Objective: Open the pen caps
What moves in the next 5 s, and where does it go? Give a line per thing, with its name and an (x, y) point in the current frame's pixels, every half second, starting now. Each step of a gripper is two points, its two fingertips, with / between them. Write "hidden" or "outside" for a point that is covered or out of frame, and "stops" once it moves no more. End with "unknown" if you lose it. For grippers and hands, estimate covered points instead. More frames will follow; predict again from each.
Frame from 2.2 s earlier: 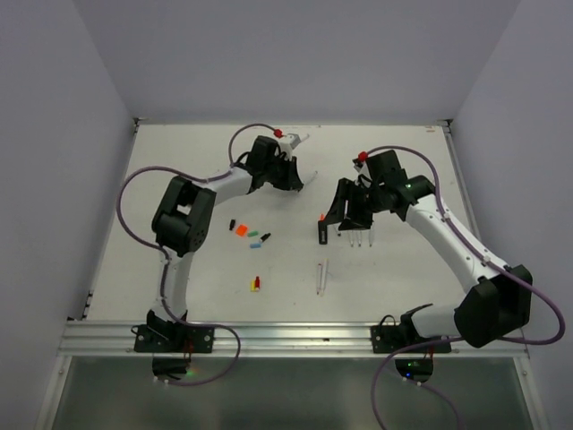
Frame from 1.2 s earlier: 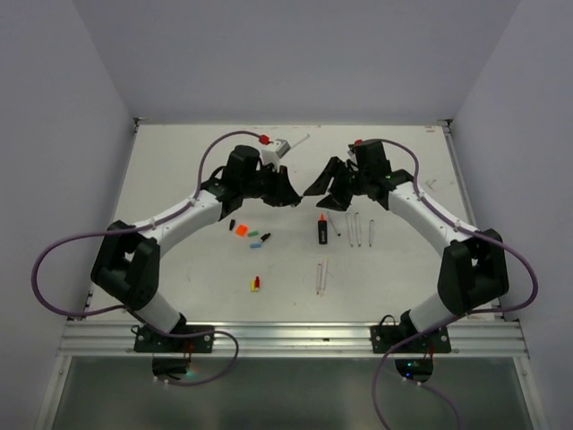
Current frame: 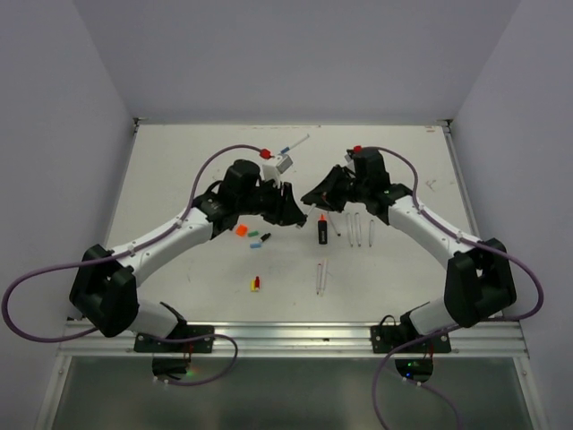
thin white pen body: (312, 209) (313, 212) (313, 213) (312, 214) (311, 216) (306, 217) (319, 194) (339, 211) (349, 267) (342, 274) (332, 275)
black pen cap with white end: (301, 223) (304, 226) (304, 228) (304, 229) (304, 231) (298, 232) (291, 244) hidden hidden hidden (248, 288)
robot's left gripper: (297, 214)/(305, 218) (298, 220)/(307, 224) (297, 222)/(307, 227) (304, 230)/(310, 233) (308, 232)/(309, 232) (301, 236)/(302, 236) (294, 248)/(295, 249) (266, 251)/(267, 251) (246, 277)/(247, 277) (249, 282)/(253, 282) (242, 282)/(254, 281)
robot's right gripper: (303, 200)/(304, 201) (304, 202)/(305, 203) (304, 206)/(305, 207) (302, 206)/(304, 208) (300, 208)/(301, 209) (290, 206)/(290, 207) (301, 184)/(302, 184) (330, 205)/(332, 206) (344, 267)/(346, 267) (336, 271)/(339, 272) (331, 274)/(336, 276)

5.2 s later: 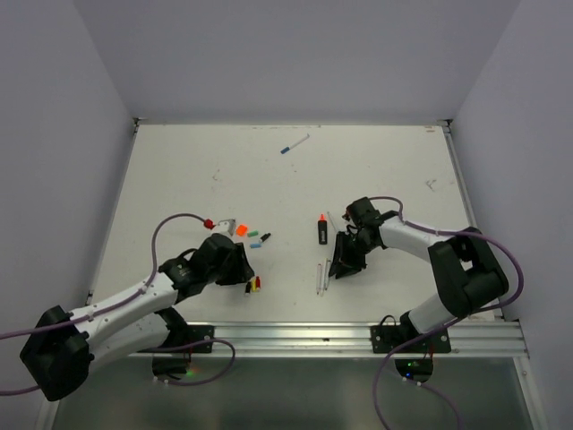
white marker body: (297, 142) (297, 142) (297, 142) (297, 142) (297, 142) (297, 142) (298, 142) (298, 143) (296, 143) (296, 138) (304, 152)
robot's left gripper: (239, 273)/(253, 272) (249, 197)/(278, 203) (272, 139)/(294, 152) (277, 140)/(296, 153) (280, 136)/(298, 150) (285, 141)/(299, 151) (286, 145)/(297, 153) (285, 146)/(292, 150) (286, 151)/(286, 151) (287, 147)/(288, 147) (295, 178)/(295, 179)
robot's right gripper: (329, 274)/(335, 276) (326, 255)/(337, 258) (333, 257)/(344, 260) (333, 257)/(344, 261) (331, 255)/(342, 258) (329, 253)/(340, 256) (329, 251)/(341, 254) (332, 248)/(343, 251) (333, 246)/(344, 249) (331, 238)/(342, 241) (321, 219)/(333, 224)

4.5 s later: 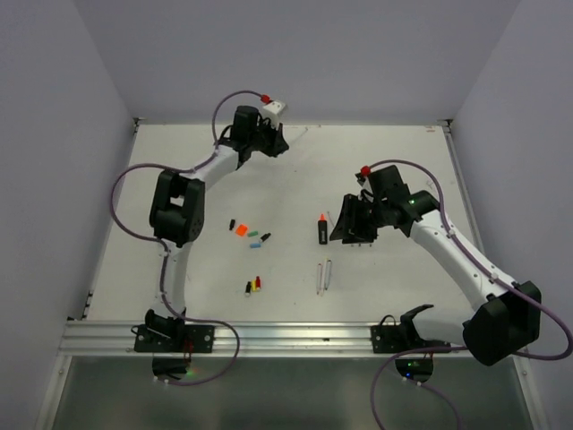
white marker body: (296, 138) (304, 152) (309, 186) (311, 200) (312, 204) (311, 208) (306, 202) (321, 234) (336, 268) (340, 278) (332, 277)
blue pen cap: hidden hidden (296, 215) (296, 216) hidden (302, 228) (298, 253) hidden hidden hidden (246, 287)
robot's left gripper: (287, 147)/(288, 147) (295, 179)/(295, 179) (298, 207)/(299, 207) (300, 214)/(301, 214) (297, 221)/(309, 226) (305, 232)/(305, 232) (300, 258)/(300, 258) (265, 256)/(266, 256) (240, 277)/(241, 277) (240, 283)/(241, 283) (238, 284)/(250, 279)
robot's right gripper: (331, 238)/(342, 241) (321, 219)/(333, 224) (310, 202)/(322, 208) (305, 197)/(308, 199) (305, 203)/(307, 205) (306, 204)/(307, 205) (301, 194)/(302, 195) (319, 215)/(321, 216) (336, 266)/(338, 266) (336, 269)/(339, 270) (330, 268)/(340, 271)

